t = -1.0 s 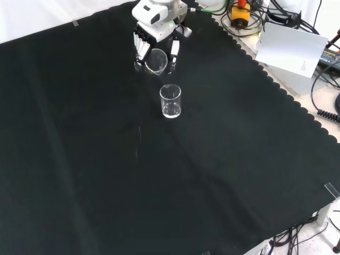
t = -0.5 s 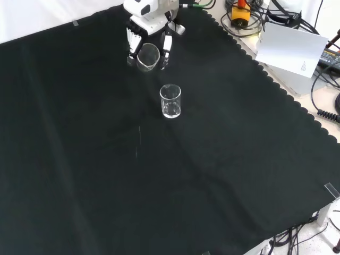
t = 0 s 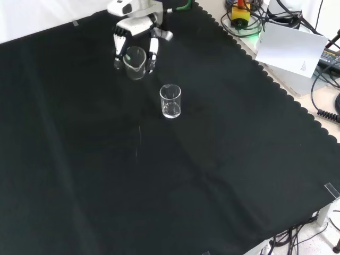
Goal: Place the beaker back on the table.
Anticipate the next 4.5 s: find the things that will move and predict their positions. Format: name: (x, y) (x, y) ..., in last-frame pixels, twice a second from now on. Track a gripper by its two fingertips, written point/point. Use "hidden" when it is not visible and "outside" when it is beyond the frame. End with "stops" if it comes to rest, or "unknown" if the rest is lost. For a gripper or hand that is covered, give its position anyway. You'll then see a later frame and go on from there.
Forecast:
clear glass beaker: (135, 63) (123, 85) (122, 90) (120, 95) (120, 99) stops
robot gripper: (118, 67)/(150, 72) (105, 89)/(136, 92) (105, 94)/(135, 97) (104, 99)/(133, 102) (104, 102)/(132, 106) (105, 101)/(133, 104) (106, 100)/(134, 102) (103, 99)/(134, 101) (98, 89)/(136, 93) (97, 73)/(136, 79)

